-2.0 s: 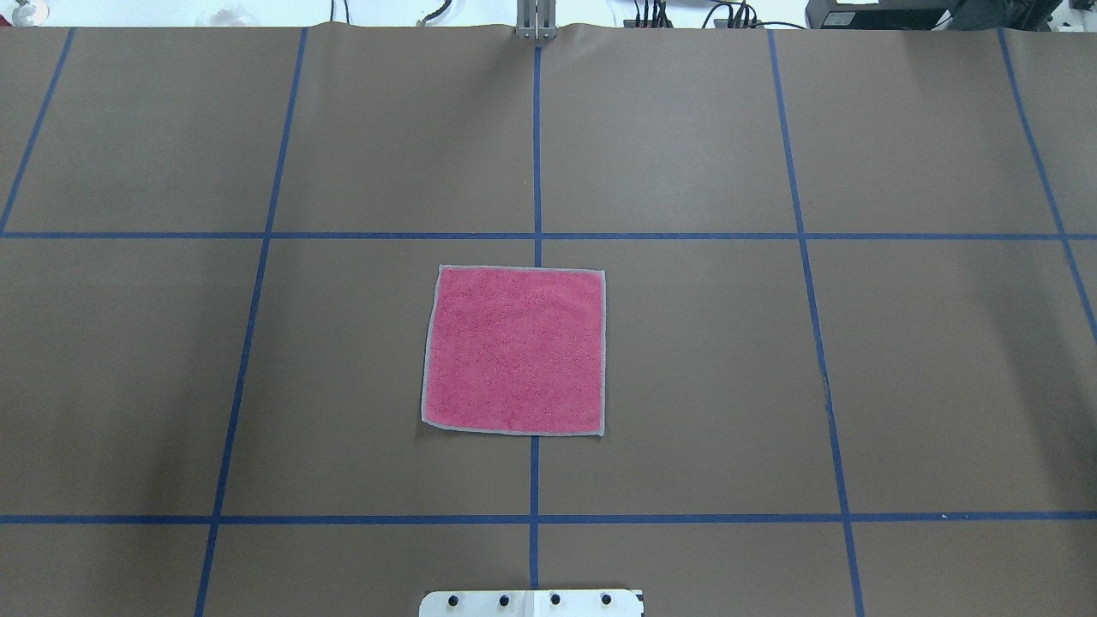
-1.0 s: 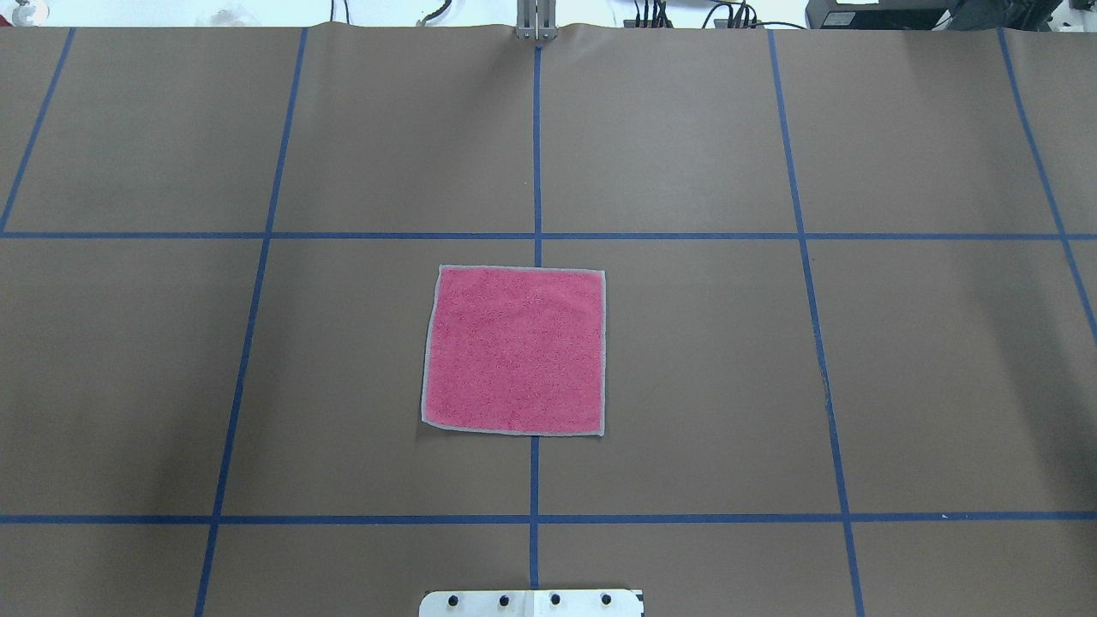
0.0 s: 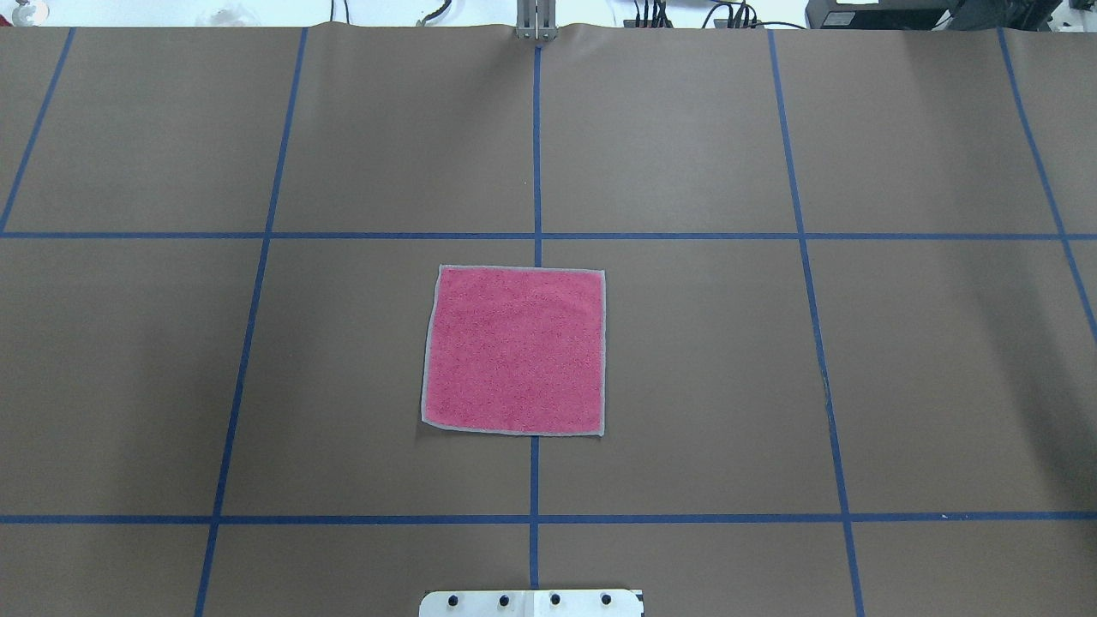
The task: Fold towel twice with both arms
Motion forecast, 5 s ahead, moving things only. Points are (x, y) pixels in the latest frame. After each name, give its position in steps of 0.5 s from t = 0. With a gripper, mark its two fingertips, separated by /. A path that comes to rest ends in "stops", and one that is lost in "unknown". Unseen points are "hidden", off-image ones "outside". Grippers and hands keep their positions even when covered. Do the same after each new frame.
robot's left gripper: outside outside (78, 183)/(131, 200) (217, 222)/(269, 217) (324, 284)/(374, 264) (384, 353)/(434, 331) (416, 393)/(453, 377) (423, 408)/(447, 399) (422, 415)/(446, 406) (418, 418)/(443, 409) (414, 422)/(437, 414)
robot's right gripper: outside outside (1015, 174)/(1074, 164) (910, 178)/(964, 192) (802, 199)/(849, 231) (731, 256)/(775, 291) (698, 288)/(742, 323) (688, 294)/(733, 329) stops

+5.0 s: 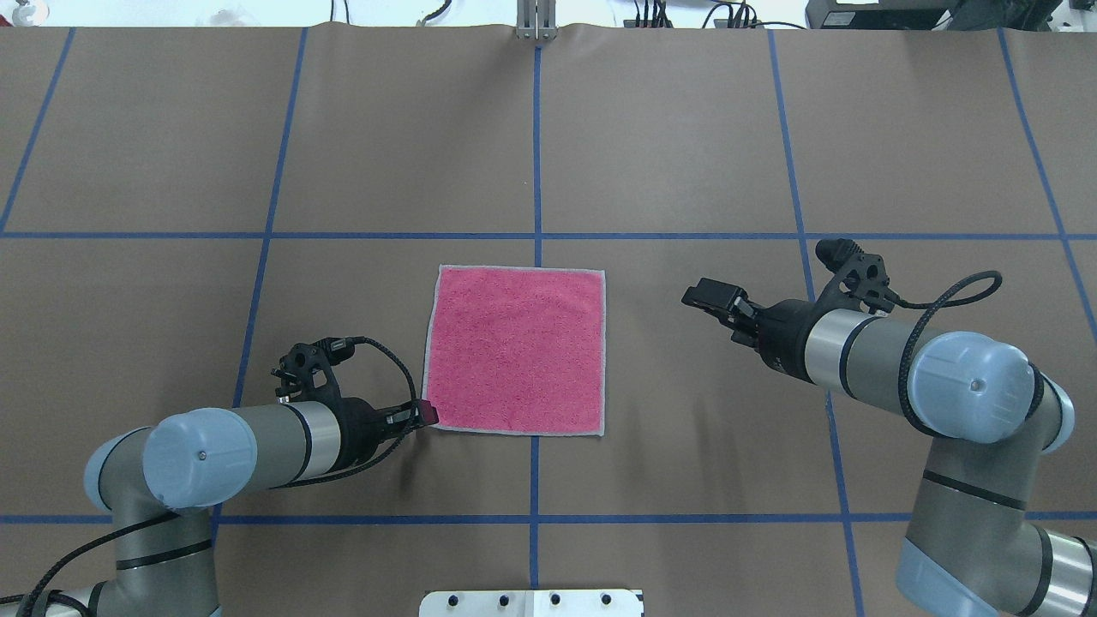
robot's left gripper: (414, 422)/(437, 414) (428, 430)/(432, 429) stops
robot's right gripper: (688, 296)/(733, 331) (686, 297)/(732, 331) (682, 303)/(728, 337) (658, 324)/(700, 353) (606, 359)/(645, 388) (594, 378)/(631, 409) (582, 386)/(618, 421) (586, 408)/(620, 439) (590, 413)/(615, 436) stops

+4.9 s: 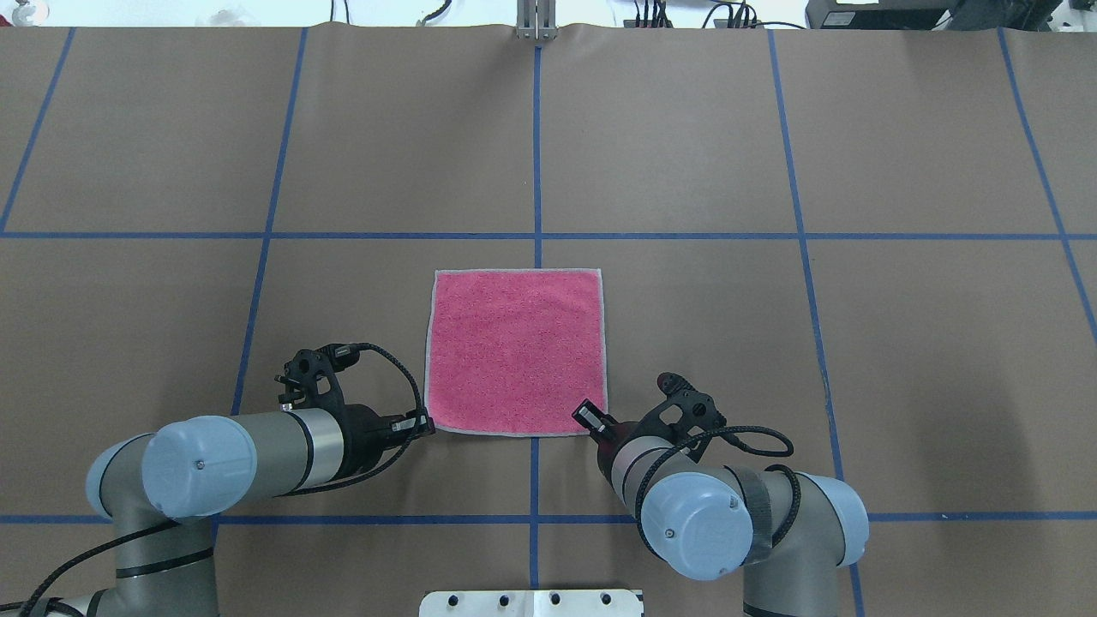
pink and gray towel: (518, 353) (518, 353) (518, 353) (518, 351) (523, 355) (526, 343) (526, 335) stops
robot's left gripper: (433, 425)/(433, 425) (433, 424)/(433, 424) (432, 424)/(433, 424) (437, 424)/(437, 423) (440, 419)/(440, 419) (429, 373)/(429, 373) (444, 329)/(444, 329) (446, 306)/(447, 306) stops
robot's right gripper: (589, 414)/(612, 434) (590, 412)/(607, 428) (597, 415)/(598, 416) (598, 399)/(599, 400) (601, 391)/(602, 392) (611, 378)/(612, 379) (615, 347)/(616, 347) (609, 326)/(610, 327) (605, 320)/(606, 320) stops

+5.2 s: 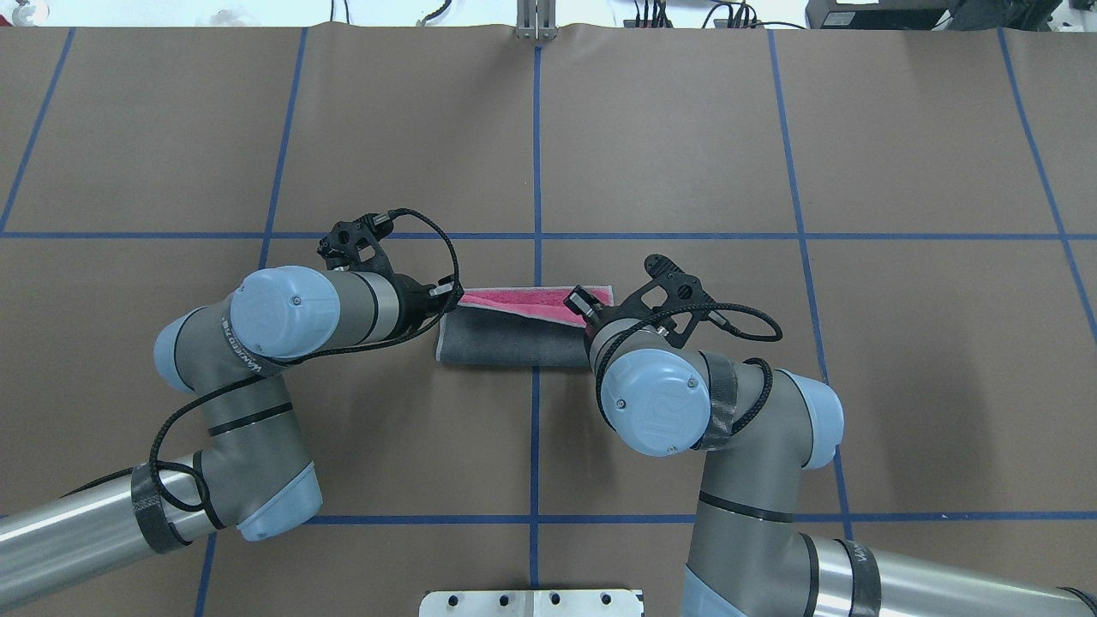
robot's left gripper: (451, 304)/(452, 303) (448, 299)/(451, 297) (414, 287)/(461, 263) (401, 273)/(455, 250) (394, 254)/(448, 230) (405, 249)/(458, 226) (397, 261)/(449, 241) (374, 308)/(427, 290) (399, 337)/(447, 314) (424, 348)/(452, 326) (427, 354)/(452, 333)
robot's right gripper: (599, 310)/(604, 314) (580, 284)/(600, 302) (573, 254)/(621, 289) (610, 210)/(672, 236) (603, 195)/(666, 217) (583, 199)/(650, 213) (629, 197)/(695, 204) (719, 172)/(788, 170) (750, 163)/(820, 157) stops

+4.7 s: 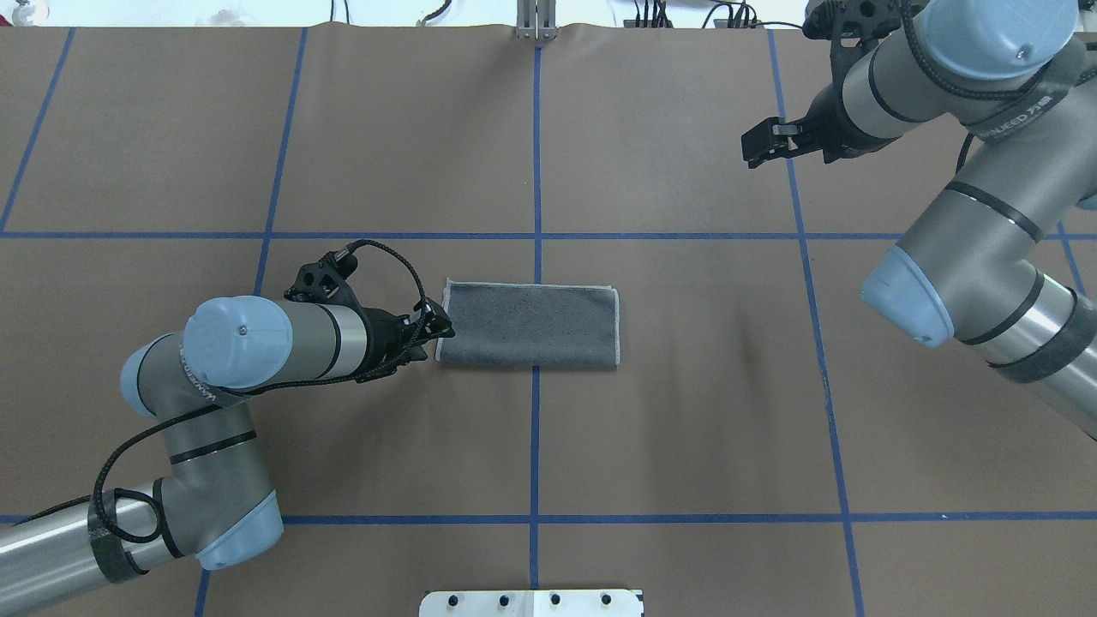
pink and gray towel: (528, 324) (528, 324) (528, 324) (531, 325) (535, 326) (539, 327) (544, 332) (550, 339) (558, 343) (571, 337) (580, 330)
robot's left gripper: (426, 351)/(452, 330) (428, 358)/(454, 338) (437, 361)/(462, 341) (439, 356)/(458, 342) (446, 350)/(449, 348) (458, 355)/(459, 354) (480, 387)/(480, 387) (492, 396)/(493, 396) (523, 384)/(524, 383) (555, 361)/(555, 361) (578, 331)/(578, 331)

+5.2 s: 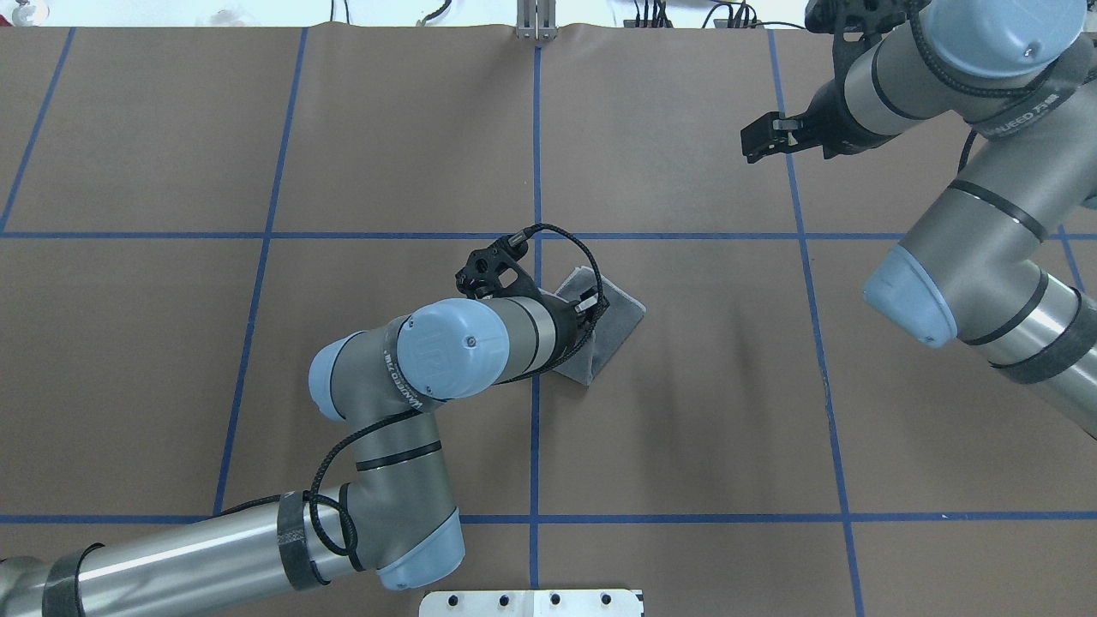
pink and gray towel: (583, 327) (588, 313) (588, 304) stops
robot's left gripper: (587, 321)/(588, 320) (606, 291)/(607, 290) (608, 263)/(609, 262) (617, 257)/(617, 257) (622, 263)/(623, 262) (609, 278)/(645, 251) (596, 272)/(654, 241) (495, 234)/(567, 222) (284, 178)/(365, 194) (47, 118)/(128, 149) outside
robot's right gripper: (751, 156)/(821, 152) (752, 157)/(822, 153) (752, 156)/(822, 153) (752, 157)/(822, 153) (752, 156)/(822, 153) (751, 157)/(821, 153) (760, 157)/(830, 153) (822, 139)/(896, 131) (954, 126)/(1028, 102) outside outside

